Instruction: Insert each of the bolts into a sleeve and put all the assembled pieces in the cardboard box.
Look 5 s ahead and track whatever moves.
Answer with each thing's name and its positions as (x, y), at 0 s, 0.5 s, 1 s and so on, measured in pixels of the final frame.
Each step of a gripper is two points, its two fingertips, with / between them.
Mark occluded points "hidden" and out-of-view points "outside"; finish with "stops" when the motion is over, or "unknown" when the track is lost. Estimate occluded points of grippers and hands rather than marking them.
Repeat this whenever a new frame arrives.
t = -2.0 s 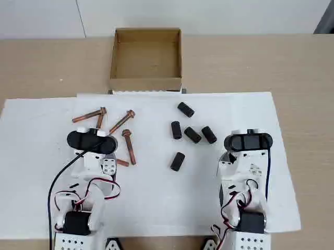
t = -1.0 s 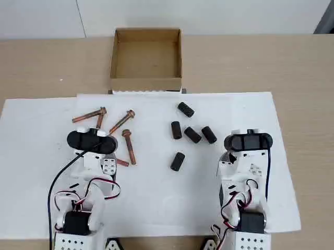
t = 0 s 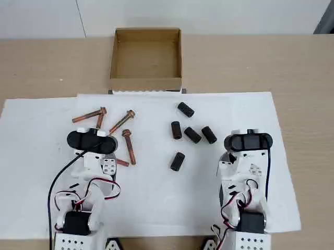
left gripper: (107, 137)/(112, 137) (107, 137)/(112, 137) (108, 138)/(112, 138) (98, 138)/(103, 138) (79, 118)/(85, 119) (62, 110)/(68, 110) (62, 110)/(68, 110) (62, 110)/(70, 110) (63, 109)/(74, 110) (61, 111)/(72, 112) (66, 115)/(77, 116)
right gripper: (230, 142)/(234, 141) (230, 142)/(234, 141) (230, 142)/(234, 141) (230, 142)/(234, 141) (229, 142)/(233, 141) (225, 141)/(230, 140) (223, 140)/(232, 138) (222, 137)/(232, 135) (218, 129)/(231, 125) (211, 132)/(225, 126) (204, 134)/(218, 127)

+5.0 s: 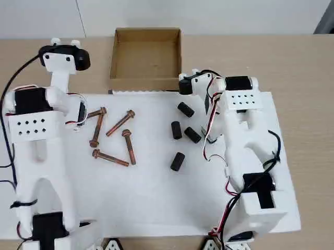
copper bolt: (121, 122) (121, 122) (121, 122) (121, 122) (121, 122) (122, 124) (125, 126) stops
left gripper: (66, 115)/(77, 116) (66, 115)/(77, 116) (68, 119)/(79, 120) (68, 121)/(79, 122) (91, 116)/(102, 120) (107, 114)/(118, 119) (113, 114)/(125, 119) (118, 114)/(131, 120) (122, 114)/(135, 123) (124, 116)/(136, 126) (126, 120)/(135, 128)
right gripper: (204, 134)/(218, 127) (201, 136)/(215, 130) (205, 137)/(214, 132) (207, 131)/(216, 127) (221, 136)/(230, 132) (228, 140)/(237, 136) stops

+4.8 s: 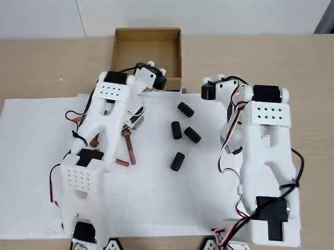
black sleeve: hidden hidden hidden hidden (246, 135) (241, 150) (202, 149) (169, 162) (160, 164) stops
copper bolt: (126, 127) (128, 126) (123, 102) (118, 77) (113, 79) (108, 115) (111, 129) (125, 136) (133, 136) (141, 140) (147, 147)
left gripper: (124, 118)/(135, 129) (129, 122)/(135, 127) (122, 97)/(129, 101) (115, 73)/(123, 76) (109, 75)/(117, 77) (103, 107)/(114, 109) (101, 119)/(113, 118) (112, 128)/(124, 125) (119, 129)/(132, 125) (127, 131)/(141, 128) (133, 137)/(147, 137)
right gripper: (228, 141)/(237, 137) (228, 141)/(237, 137) (233, 138)/(243, 134) (239, 135)/(249, 132) (241, 138)/(252, 136) (235, 151)/(247, 148) (197, 152)/(207, 147) (165, 166)/(175, 159) (155, 169)/(165, 160) stops

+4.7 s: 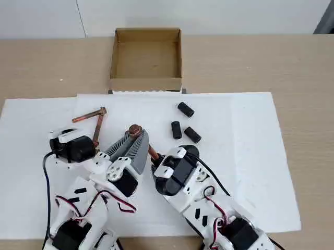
black sleeve: (159, 162) (158, 163) (158, 163) (158, 164) (157, 164) (177, 153) (198, 143) (200, 143) hidden hidden hidden
copper bolt: (144, 142) (149, 150) (153, 157) (158, 165) (158, 165) (178, 152) (199, 143) (201, 143) hidden hidden hidden
left gripper: (130, 133)/(144, 130) (136, 139)/(149, 141) (141, 146)/(154, 152) (147, 153)/(160, 163) (134, 143)/(144, 147) (104, 134)/(110, 134) (96, 135)/(100, 135) (98, 137)/(103, 137) stops
right gripper: (154, 167)/(164, 159) (154, 168)/(164, 160) (154, 168)/(164, 160) (154, 168)/(164, 160) (153, 169)/(163, 161) (172, 156)/(183, 150) (192, 145)/(203, 140) (188, 131)/(199, 126) (175, 95)/(185, 91) (161, 60)/(170, 56) (160, 56)/(170, 51)

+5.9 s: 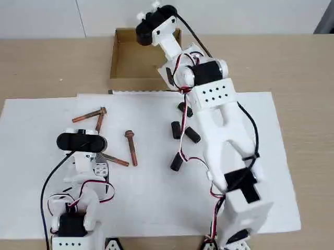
black sleeve: (193, 135) (193, 135) (193, 135) (193, 135) (192, 135) (192, 134) (193, 134) hidden hidden (227, 157) (230, 155)
left gripper: (98, 137)/(103, 137) (98, 137)/(103, 137) (98, 137)/(103, 137) (98, 137)/(103, 137) (98, 137)/(103, 137) (98, 137)/(103, 137) (98, 137)/(103, 137) (98, 137)/(103, 137) (97, 137)/(102, 137) (94, 135)/(99, 136) (87, 128)/(96, 129)
right gripper: (163, 63)/(176, 56) (175, 93)/(189, 86) (178, 119)/(192, 111) (179, 131)/(193, 122) (182, 136)/(195, 128) (186, 137)/(197, 130) (188, 134)/(196, 129) (190, 138)/(200, 132) (201, 154)/(211, 148) (215, 160)/(226, 154) (225, 157)/(236, 152)

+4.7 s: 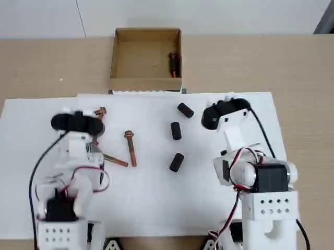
black sleeve: (227, 157) (232, 154) (229, 159) (228, 155) (228, 154) (228, 154) (228, 154) (229, 159) (235, 161) (226, 156) (213, 149)
copper bolt: (90, 115) (90, 115) (90, 115) (90, 115) (90, 113) (91, 110) (91, 105) (90, 93) (99, 86) (101, 93) (100, 103)
left gripper: (91, 134)/(98, 135) (83, 123)/(94, 126) (75, 114)/(84, 123) (77, 108)/(86, 118) (82, 106)/(90, 115) (89, 105)/(95, 112) (91, 101)/(96, 107) (89, 88)/(95, 94) (100, 79)/(108, 85) (101, 86)/(110, 89) (98, 96)/(109, 96)
right gripper: (222, 159)/(233, 154) (228, 156)/(238, 151) (224, 161)/(234, 156) (223, 157)/(234, 152) (223, 156)/(234, 151) (223, 156)/(234, 151) (223, 156)/(234, 151) (225, 161)/(235, 156) (229, 159)/(240, 156) (220, 154)/(231, 151) (207, 148)/(218, 145)

